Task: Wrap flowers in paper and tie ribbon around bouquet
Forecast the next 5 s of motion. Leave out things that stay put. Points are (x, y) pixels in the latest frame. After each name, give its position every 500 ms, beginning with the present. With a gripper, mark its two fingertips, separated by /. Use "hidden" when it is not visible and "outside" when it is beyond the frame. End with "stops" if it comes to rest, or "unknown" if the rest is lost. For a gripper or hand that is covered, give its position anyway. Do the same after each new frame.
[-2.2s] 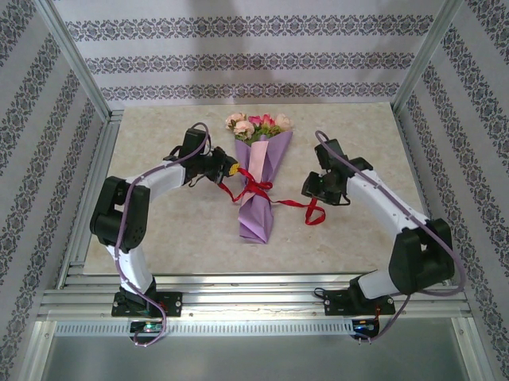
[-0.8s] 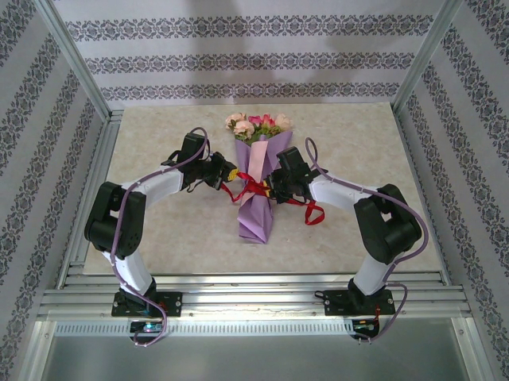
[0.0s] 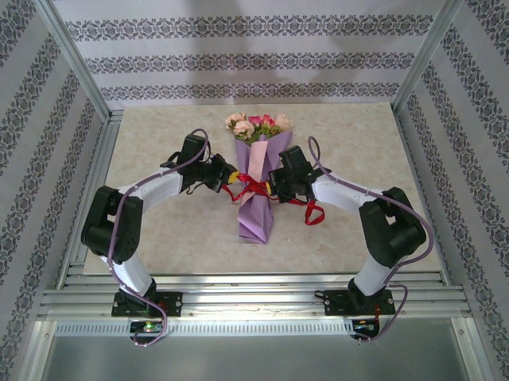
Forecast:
robot's left gripper: (238, 175)/(238, 175) (237, 176)/(237, 176) (238, 178)/(238, 178) (239, 179)/(239, 179) (231, 192)/(231, 191) (224, 198)/(231, 184) (244, 192)/(252, 177) (248, 196)/(256, 183) (250, 195)/(257, 184) stops
robot's right gripper: (268, 187)/(268, 188) (268, 184)/(268, 185) (267, 194)/(267, 194) (260, 194)/(260, 194) (263, 201)/(263, 201) (262, 199)/(262, 199) (261, 198)/(261, 199) stops

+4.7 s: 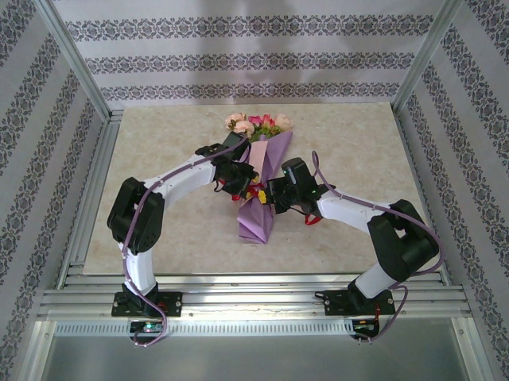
robot's left gripper: (249, 193)/(254, 183) (249, 191)/(253, 182) (250, 186)/(252, 181) (251, 187)/(251, 187) (249, 184)/(249, 184) (250, 187)/(252, 181) (253, 182)/(253, 182) stops
robot's right gripper: (260, 196)/(260, 196) (260, 195)/(260, 195) (259, 194)/(259, 194) (258, 193)/(258, 193) (258, 195)/(258, 196) (258, 195)/(258, 195) (259, 194)/(259, 194) (261, 193)/(261, 193) (261, 180)/(261, 185) stops

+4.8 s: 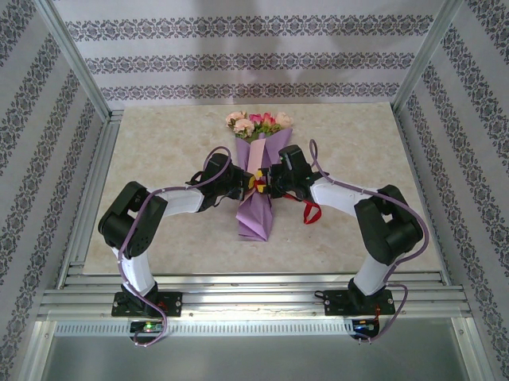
robot's left gripper: (253, 179)/(253, 178) (253, 179)/(253, 178) (253, 179)/(253, 178) (252, 179)/(252, 179) (252, 180)/(252, 180) (251, 185)/(252, 177) (246, 188)/(248, 173) (246, 187)/(249, 170) (251, 186)/(257, 172) (261, 186)/(265, 178) (263, 183)/(263, 182)
robot's right gripper: (258, 176)/(259, 185) (261, 176)/(261, 185) (260, 177)/(260, 186) (259, 181)/(259, 184) (260, 181)/(260, 182) (264, 177)/(264, 178) (264, 175)/(264, 175) (266, 178)/(266, 179) stops

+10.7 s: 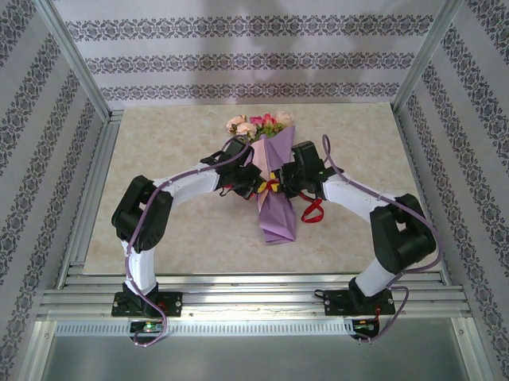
robot's right gripper: (272, 178)/(273, 185) (271, 180)/(272, 185) (272, 182)/(273, 187) (272, 185)/(272, 189) (273, 185)/(273, 186) (273, 182)/(273, 183) (274, 180)/(274, 181) (275, 181)/(275, 181) (278, 184)/(279, 185) (286, 185)/(288, 191) (281, 190)/(283, 194)

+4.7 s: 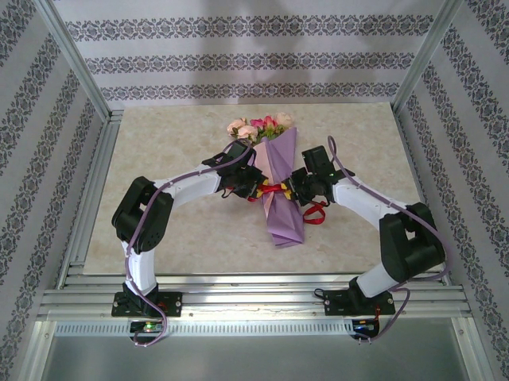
robot's left gripper: (261, 191)/(265, 184) (261, 190)/(265, 184) (261, 190)/(266, 182) (264, 186)/(270, 177) (269, 192)/(274, 180) (272, 190)/(276, 176) (271, 192)/(276, 177) (272, 189)/(275, 177) (272, 183)/(274, 175) stops
robot's right gripper: (284, 187)/(285, 192) (279, 186)/(281, 191) (280, 187)/(280, 187) (279, 182)/(280, 182) (281, 179)/(281, 180) (280, 181)/(281, 182) (280, 182)/(281, 182) (281, 184)/(281, 185) (281, 184)/(281, 185) (281, 187)/(281, 188) (281, 190)/(281, 190)

